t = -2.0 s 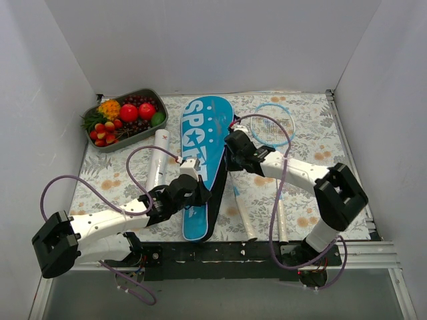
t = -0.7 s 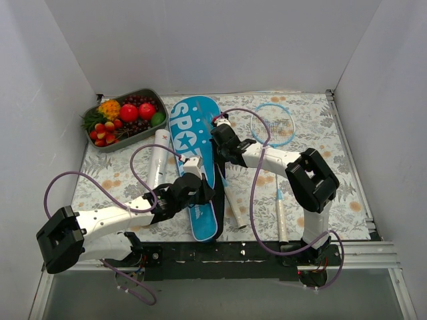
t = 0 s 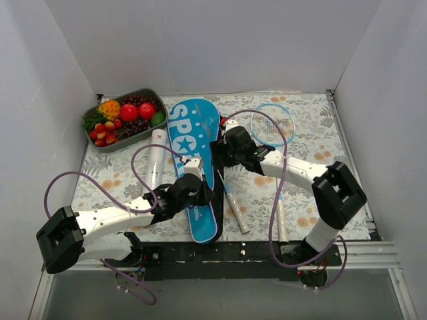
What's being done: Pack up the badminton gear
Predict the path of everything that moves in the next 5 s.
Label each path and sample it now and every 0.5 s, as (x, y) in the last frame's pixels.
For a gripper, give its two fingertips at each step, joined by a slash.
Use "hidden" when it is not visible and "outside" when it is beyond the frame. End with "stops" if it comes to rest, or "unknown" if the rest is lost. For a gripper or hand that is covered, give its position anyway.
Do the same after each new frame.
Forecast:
light blue badminton racket: (216, 165) (217, 164) (216, 164) (214, 162) (211, 161) (208, 162) (206, 163) (207, 164) (206, 164) (206, 167) (207, 168)
robot's left gripper: (212, 193)/(214, 193) (214, 192)/(215, 192) (214, 192)/(215, 193) (214, 192)/(215, 192) (213, 198)/(214, 198) (216, 199)/(217, 199) (215, 200)/(216, 200) (217, 198)/(218, 198) (216, 200)/(217, 201) stops
robot's right gripper: (212, 162)/(230, 156) (234, 199)/(249, 192) (236, 220)/(245, 215) (234, 215)/(238, 213) (231, 214)/(235, 212) (223, 216)/(227, 214) (212, 221)/(216, 220) (222, 216)/(226, 214) (219, 220)/(223, 218) (213, 218)/(213, 218) (215, 216)/(215, 216)

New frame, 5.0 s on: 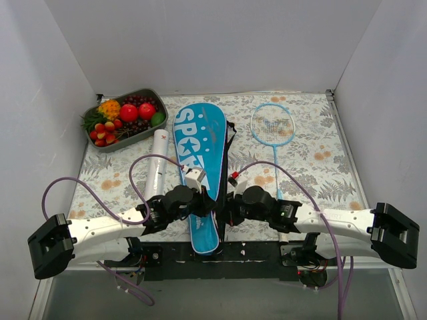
blue racket bag: (203, 170) (204, 171) (205, 171) (206, 171) (207, 172) (207, 172) (207, 172) (207, 171) (207, 167) (207, 161) (207, 160)
light blue badminton racket: (276, 167) (276, 167) (276, 167) (276, 167) (276, 167) (275, 167) (273, 156) (269, 150) (260, 176) (270, 194) (258, 201)
robot's left gripper: (216, 203)/(217, 203) (216, 203)/(218, 203) (217, 203)/(218, 203) (218, 203)/(219, 203) (216, 203)/(217, 203) (216, 203)/(217, 204) (216, 204)/(217, 204) (215, 204)/(216, 204) (215, 197)/(216, 197) (209, 189)/(211, 189) (210, 185)/(212, 185)
robot's right gripper: (216, 217)/(216, 217) (213, 228)/(227, 221) (220, 220)/(235, 213) (247, 193)/(264, 191) (269, 179)/(286, 181) (272, 181)/(279, 181) (275, 179)/(275, 179) (272, 162)/(272, 162) (263, 190)/(263, 190) (273, 208)/(273, 208) (266, 218)/(266, 218)

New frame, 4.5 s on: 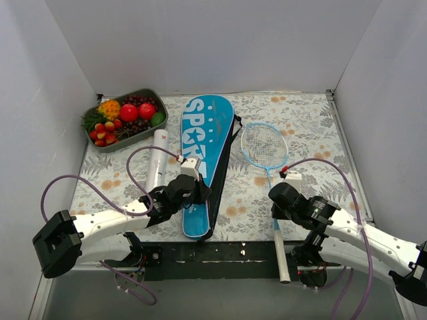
light blue badminton racket: (270, 195) (258, 201) (246, 205) (239, 194) (230, 175) (222, 165) (219, 166) (219, 166) (220, 166) (215, 167) (213, 168)
robot's left gripper: (209, 189)/(210, 189) (210, 185)/(212, 185) (211, 186)/(212, 186) (212, 188)/(214, 188) (215, 194)/(216, 194) (215, 197)/(216, 197) (216, 198)/(217, 199) (217, 198)/(218, 198) (218, 198)/(219, 198) (219, 198)/(220, 198) (217, 202)/(218, 202)
robot's right gripper: (274, 209)/(274, 209) (265, 218)/(265, 218) (251, 216)/(251, 216) (243, 204)/(243, 204) (232, 183)/(232, 183) (220, 173)/(221, 173) (215, 173)/(228, 170) (231, 200)/(242, 197) (232, 215)/(241, 212) (228, 218)/(231, 218) (212, 217)/(214, 217)

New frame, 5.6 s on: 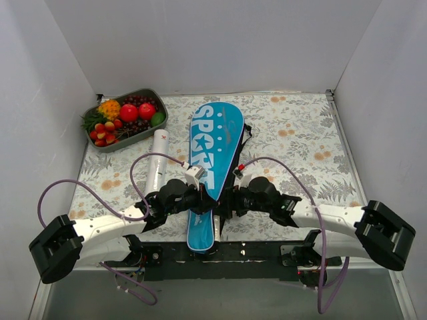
blue racket bag: (214, 169) (215, 171) (216, 171) (215, 172) (225, 172) (250, 173) (254, 172) (254, 171) (249, 151) (256, 163) (266, 179)
light blue badminton racket: hidden hidden hidden hidden hidden (248, 171) (254, 168) (253, 171) (246, 151) (254, 163) (265, 179)
light blue badminton racket: (218, 169) (218, 171) (219, 171) (218, 172) (227, 172) (248, 170) (255, 167) (254, 171) (246, 151) (255, 162) (266, 178)
robot's left gripper: (218, 203)/(218, 203) (218, 204)/(219, 205) (219, 204)/(220, 205) (219, 204)/(220, 205) (220, 204)/(221, 205) (224, 187)/(225, 187) (223, 178)/(224, 179) (207, 174)/(209, 174) (203, 139)/(204, 139) (206, 167)/(207, 167) (224, 194)/(224, 195)
robot's right gripper: (214, 211)/(224, 206) (231, 200)/(245, 198) (221, 188)/(234, 188) (223, 185)/(223, 185) (235, 188)/(235, 188) (258, 173)/(258, 173) (261, 177)/(261, 177) (245, 184)/(245, 184) (240, 158)/(240, 158) (247, 185)/(247, 185) (248, 201)/(258, 200)

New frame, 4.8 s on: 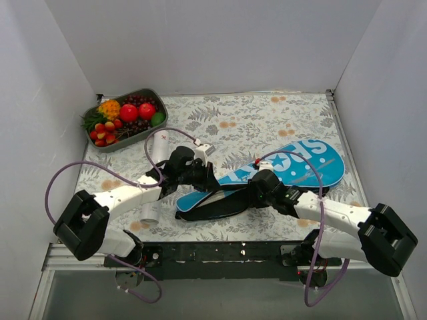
blue racket bag: (266, 179) (266, 181) (266, 180) (266, 173) (262, 163) (259, 157) stops
white shuttlecock tube: (155, 176) (155, 176) (155, 176) (155, 176) (155, 176) (148, 175) (145, 175) stops
robot's left gripper: (220, 187)/(221, 187) (222, 196)/(226, 199) (234, 208)/(238, 211) (232, 201)/(233, 201) (211, 186)/(212, 186) (221, 160)/(224, 160) (231, 164)/(235, 164) (230, 164)/(233, 163) (229, 165)/(232, 164) (227, 164)/(230, 164) (223, 162)/(226, 161)
robot's right gripper: (247, 200)/(253, 199) (251, 194)/(264, 191) (266, 183)/(277, 183) (277, 184)/(277, 184) (264, 176)/(264, 176) (260, 169)/(264, 169) (286, 166)/(295, 167) (300, 174)/(300, 174) (299, 177)/(299, 177) (300, 181)/(300, 181) (313, 194)/(313, 194)

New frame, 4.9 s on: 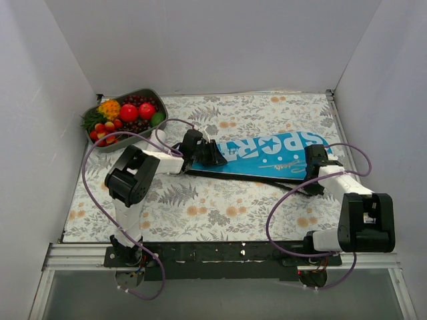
robot's right gripper: (312, 194)/(312, 194) (309, 192)/(314, 195) (306, 189)/(312, 192) (305, 187)/(310, 189) (299, 183)/(299, 183) (301, 187)/(301, 187) (309, 189)/(311, 189) (308, 187)/(314, 190) (305, 184)/(309, 186) (305, 183)/(305, 183) (294, 180)/(294, 180)

